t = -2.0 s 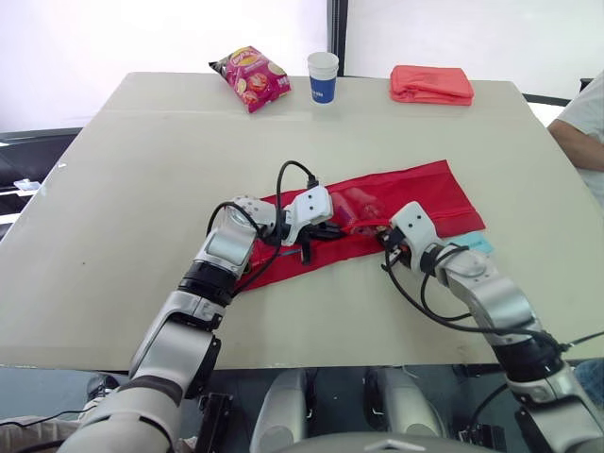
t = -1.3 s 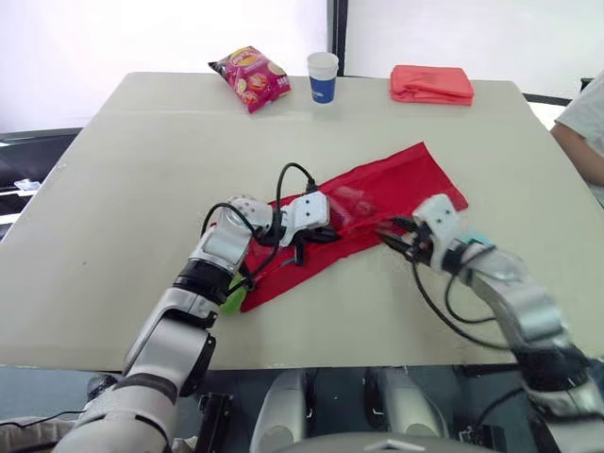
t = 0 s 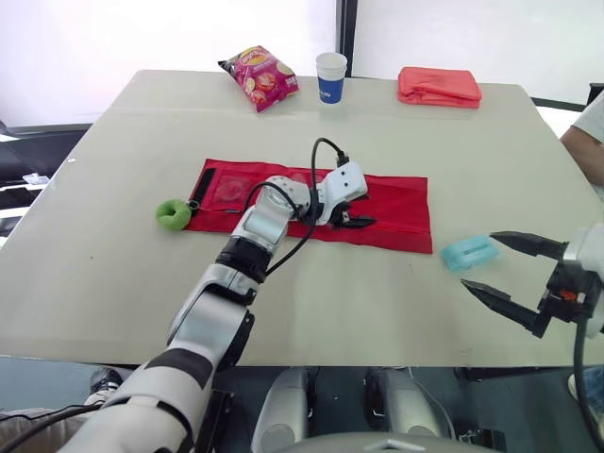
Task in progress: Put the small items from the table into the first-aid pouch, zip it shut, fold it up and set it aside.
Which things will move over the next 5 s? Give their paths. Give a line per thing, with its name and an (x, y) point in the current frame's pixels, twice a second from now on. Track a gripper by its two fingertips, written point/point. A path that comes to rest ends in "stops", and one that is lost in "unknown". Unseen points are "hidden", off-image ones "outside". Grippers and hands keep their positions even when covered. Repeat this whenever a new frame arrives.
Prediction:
red first-aid pouch: (310, 205) (311, 205) (311, 205) (311, 204) (311, 204) (311, 204) (319, 206) (330, 210) (330, 211) (330, 214) (327, 219)
light blue packet: (469, 252) (471, 253) (470, 253) (470, 253) (470, 254) (470, 254) (469, 250) (424, 239) (407, 231) (404, 218) (417, 235)
left gripper: (369, 196)/(377, 221) (375, 227)/(378, 233) (376, 215)/(376, 219) (376, 214)/(376, 217) (377, 213)/(377, 216) (377, 211)/(377, 214) (388, 211)/(388, 214) (407, 216)/(407, 219) (408, 218)/(408, 221) (406, 224)/(406, 226) (403, 224)/(403, 227)
right gripper: (489, 235)/(461, 280) (491, 239)/(461, 283) (491, 238)/(461, 280) (482, 241)/(462, 275) (473, 244)/(463, 270) (464, 247)/(464, 264) (462, 245)/(460, 257) (414, 233)/(412, 242) (401, 230)/(400, 237) (401, 227)/(400, 233) (427, 254)/(423, 259)

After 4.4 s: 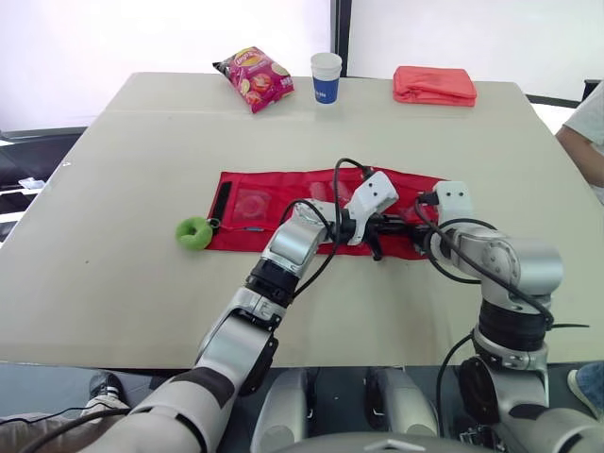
red first-aid pouch: (330, 213) (327, 219) (327, 219) (327, 220) (331, 222) (341, 218) (352, 207) (358, 211) (363, 215) (361, 224) (354, 227)
light blue packet: (400, 213) (417, 239) (419, 222) (418, 212) (421, 212) (430, 211) (439, 209) (445, 212) (451, 216) (440, 199) (435, 197)
clear plastic-wrapped item: hidden hidden hidden (341, 229) (342, 230) (352, 224) (364, 211) (368, 217) (372, 222) (367, 219) (364, 220)
left gripper: (407, 224)/(407, 226) (403, 224)/(403, 226) (403, 226)/(403, 229) (393, 212)/(398, 223) (358, 210)/(367, 231) (343, 223)/(350, 240) (359, 200)/(373, 217) (354, 207)/(362, 218) (349, 214)/(350, 218) (355, 226)/(355, 229) (349, 232)/(349, 235)
right gripper: (394, 219)/(394, 226) (429, 259)/(426, 263) (417, 237)/(414, 243) (431, 233)/(419, 245) (451, 249)/(429, 267) (438, 249)/(419, 266) (424, 242)/(406, 256) (401, 242)/(390, 252) (377, 243)/(373, 249) (370, 231)/(368, 235) (402, 234)/(388, 245)

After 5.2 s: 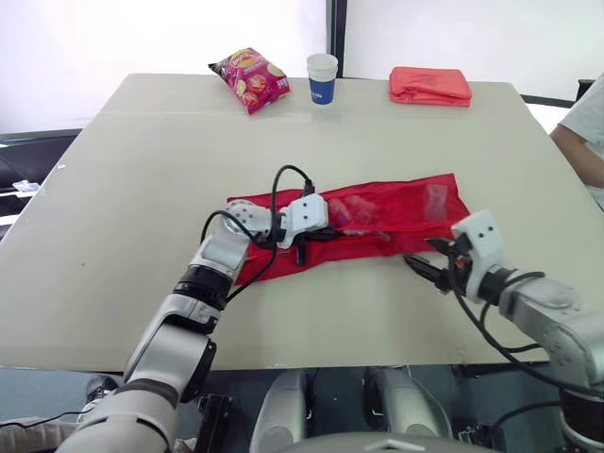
red first-aid pouch: (351, 226) (338, 230) (338, 229) (392, 235) (445, 240) (457, 243) (464, 244) (465, 244) (467, 246) (474, 251) (466, 245)
light blue packet: (435, 202) (428, 218) (428, 216) (473, 219) (519, 222) (530, 226) (541, 228) (542, 228) (545, 228) (550, 228) (538, 223)
clear plastic-wrapped item: (364, 222) (351, 229) (351, 228) (406, 233) (462, 238) (471, 243) (483, 243) (484, 243) (487, 245) (496, 248) (484, 240)
left gripper: (343, 232)/(343, 235) (308, 223)/(311, 247) (297, 238)/(307, 262) (297, 236)/(309, 256) (296, 235)/(311, 249) (327, 230)/(327, 235) (354, 220)/(354, 225) (355, 214)/(354, 218) (358, 209)/(357, 212) (364, 218)/(364, 222) (354, 224)/(354, 228)
right gripper: (425, 240)/(402, 256) (462, 251)/(456, 256) (457, 253)/(453, 257) (523, 236)/(501, 252) (589, 220)/(548, 247) (469, 224)/(444, 275) (448, 239)/(430, 292) (450, 237)/(429, 289) (452, 236)/(429, 286) (455, 235)/(430, 285) (428, 240)/(404, 286)

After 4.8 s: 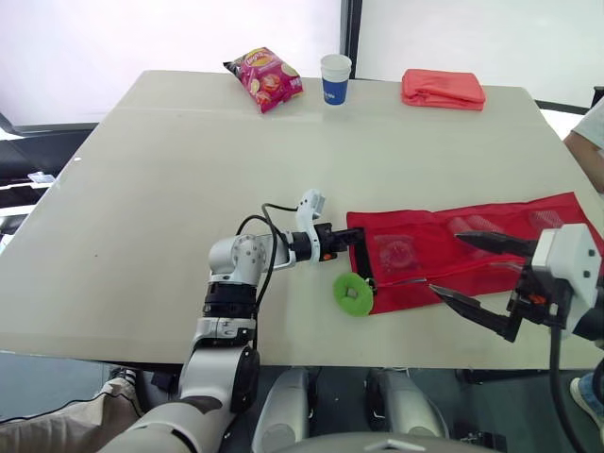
red first-aid pouch: (475, 252) (458, 238) (460, 234) (448, 232) (412, 228) (376, 222) (353, 218) stops
light blue packet: (549, 227) (528, 218) (529, 216) (518, 211) (488, 206) (457, 206) (437, 212) stops
clear plastic-wrapped item: (496, 248) (471, 232) (472, 230) (462, 225) (423, 216) (385, 210) (364, 210) stops
left gripper: (363, 232)/(363, 236) (345, 216)/(345, 220) (348, 214)/(348, 218) (338, 213)/(338, 217) (301, 215)/(301, 219) (265, 209)/(265, 213) (224, 194)/(237, 198) (262, 197)/(281, 218) (331, 207)/(343, 247) (335, 212)/(347, 252) (340, 216)/(352, 256)
right gripper: (454, 235)/(428, 285) (390, 247)/(370, 283) (342, 254)/(334, 269) (369, 254)/(368, 258) (470, 224)/(469, 229) (525, 216)/(525, 222) (514, 236)/(514, 240) (494, 242)/(493, 247) (477, 244)/(473, 250) (489, 235)/(484, 245) (497, 249)/(492, 257)

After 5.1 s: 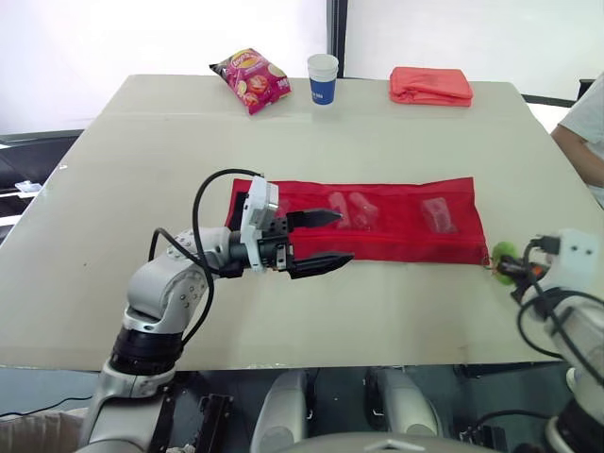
red first-aid pouch: (352, 221) (350, 222) (352, 222) (356, 223) (355, 222) (352, 222) (348, 224) (355, 224) (421, 222) (386, 225) (376, 224)
light blue packet: (437, 215) (434, 216) (438, 217) (442, 217) (441, 216) (438, 215) (434, 218) (432, 224) (485, 215) hidden hidden
clear plastic-wrapped item: (363, 211) (361, 212) (363, 212) (368, 212) (367, 212) (364, 212) (361, 213) (358, 214) (410, 217) (420, 220) hidden
left gripper: (343, 216)/(354, 256) (346, 217)/(355, 257) (345, 220)/(355, 263) (337, 224)/(350, 265) (334, 223)/(347, 264) (334, 220)/(346, 262) (320, 228)/(334, 269) (321, 218)/(337, 260) (338, 224)/(352, 267) (331, 228)/(346, 269) (297, 230)/(314, 259)
right gripper: (497, 261)/(494, 267) (511, 240)/(506, 243) (484, 241)/(481, 243) (477, 250)/(475, 254) (483, 250)/(481, 253) (484, 245)/(483, 248) (462, 247)/(460, 250) (459, 251)/(457, 254) (528, 237)/(527, 240) (450, 235)/(449, 239) (421, 212)/(409, 232)

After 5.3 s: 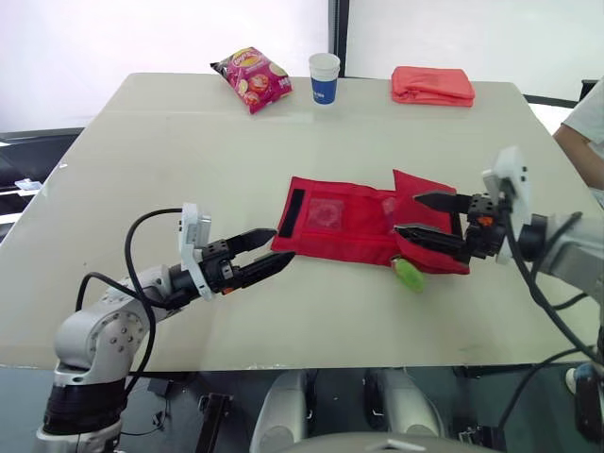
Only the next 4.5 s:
red first-aid pouch: (375, 224) (377, 223) (380, 223) (378, 223) (359, 218) (364, 216) (390, 219) (401, 225) stops
left gripper: (277, 231)/(295, 253) (286, 239)/(293, 248) (311, 229)/(312, 233) (318, 224)/(319, 228) (298, 219)/(299, 222) (331, 217)/(331, 221) (395, 229)/(395, 232) (408, 238)/(416, 251) (417, 213)/(429, 234) (386, 201)/(399, 227)
right gripper: (412, 197)/(393, 227) (439, 209)/(425, 256) (455, 214)/(441, 267) (455, 208)/(440, 258) (416, 213)/(409, 234) (388, 225)/(387, 228) (390, 236)/(389, 240) (440, 257)/(439, 260) (480, 251)/(479, 254) (458, 226)/(457, 229)

